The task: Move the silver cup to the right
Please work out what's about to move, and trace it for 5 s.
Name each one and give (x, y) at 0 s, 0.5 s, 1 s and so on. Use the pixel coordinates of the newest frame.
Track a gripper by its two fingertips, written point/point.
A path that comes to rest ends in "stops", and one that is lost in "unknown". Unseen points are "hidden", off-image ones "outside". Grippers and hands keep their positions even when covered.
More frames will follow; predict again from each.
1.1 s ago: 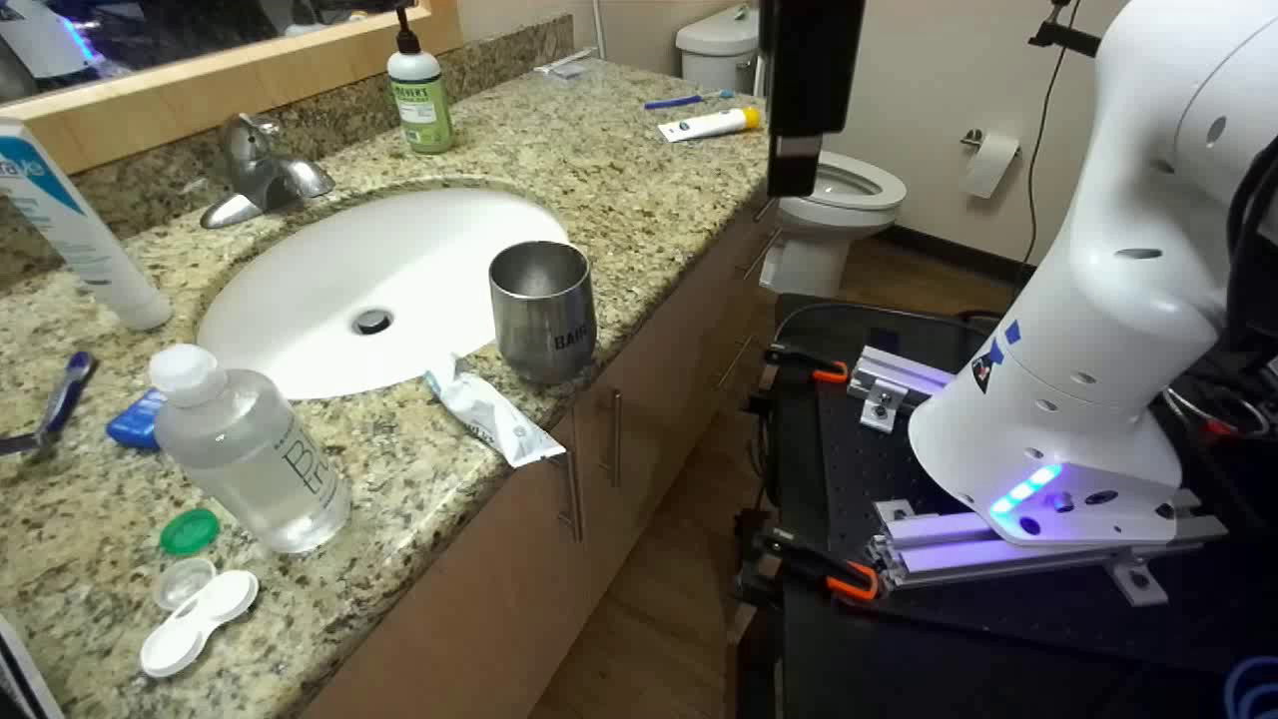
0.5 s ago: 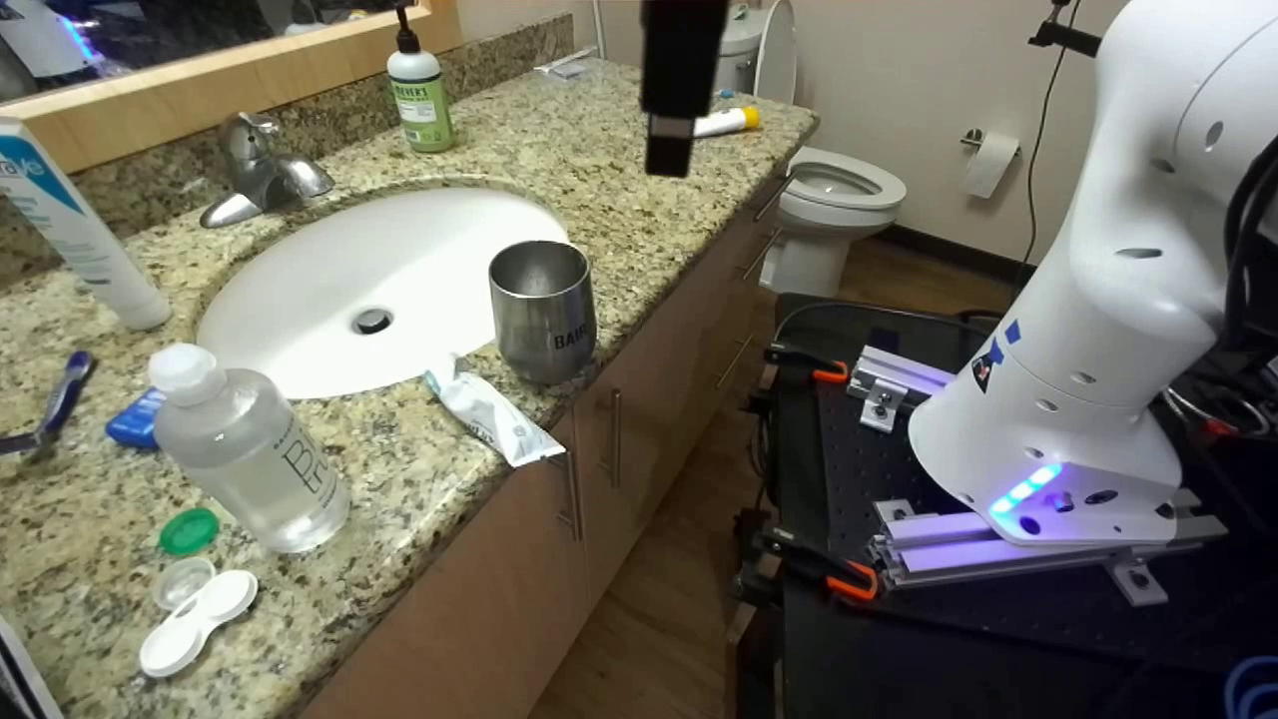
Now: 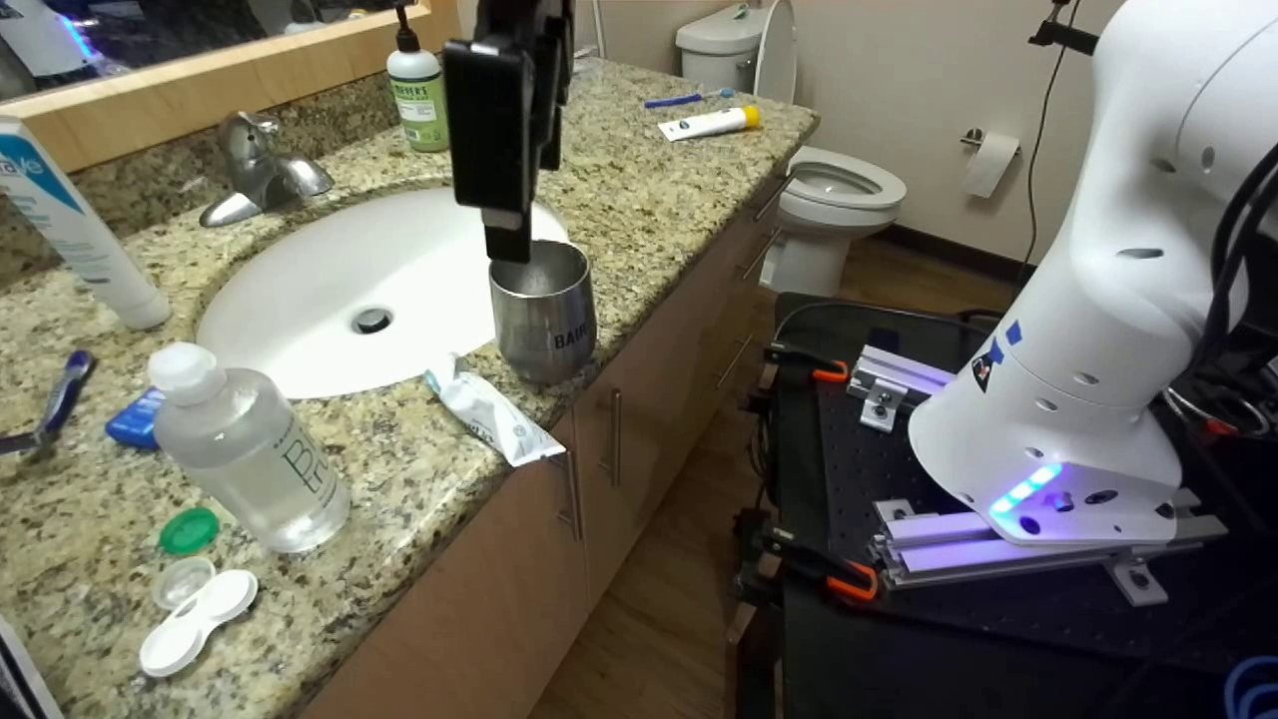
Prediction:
silver cup: (543, 312) (543, 312) (543, 312) (544, 312) (546, 312) (564, 267) (616, 134) (653, 18) hidden hidden (593, 3)
gripper: (535, 165)/(511, 250) (543, 188)/(513, 263) (543, 211)/(514, 285) (559, 258)/(532, 330) (552, 275)/(530, 332) (553, 288)/(543, 308) (590, 198)/(586, 201) outside outside outside outside

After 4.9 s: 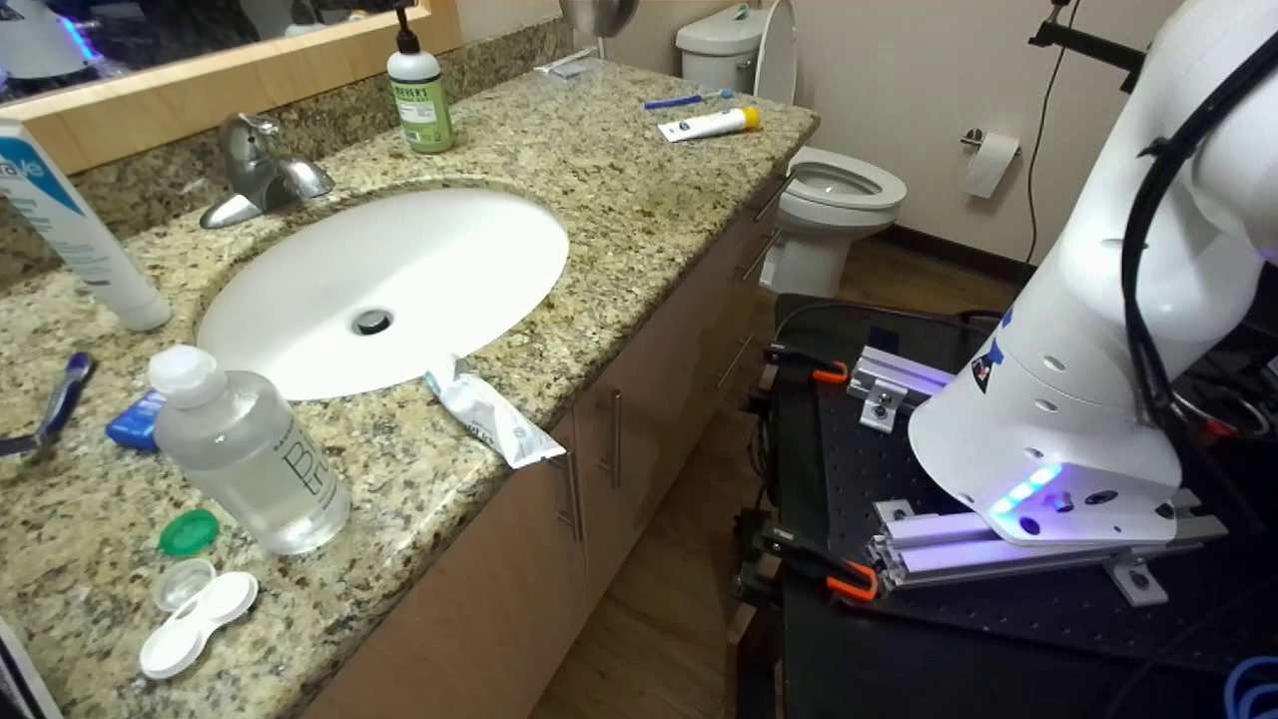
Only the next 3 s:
silver cup: (599, 0) (575, 13) (553, 30) (538, 60) (531, 77) (537, 102) (544, 113)
gripper: outside outside outside (555, 25)/(552, 24) (512, 46)/(509, 45) (519, 72)/(516, 71) (525, 83)/(522, 82)

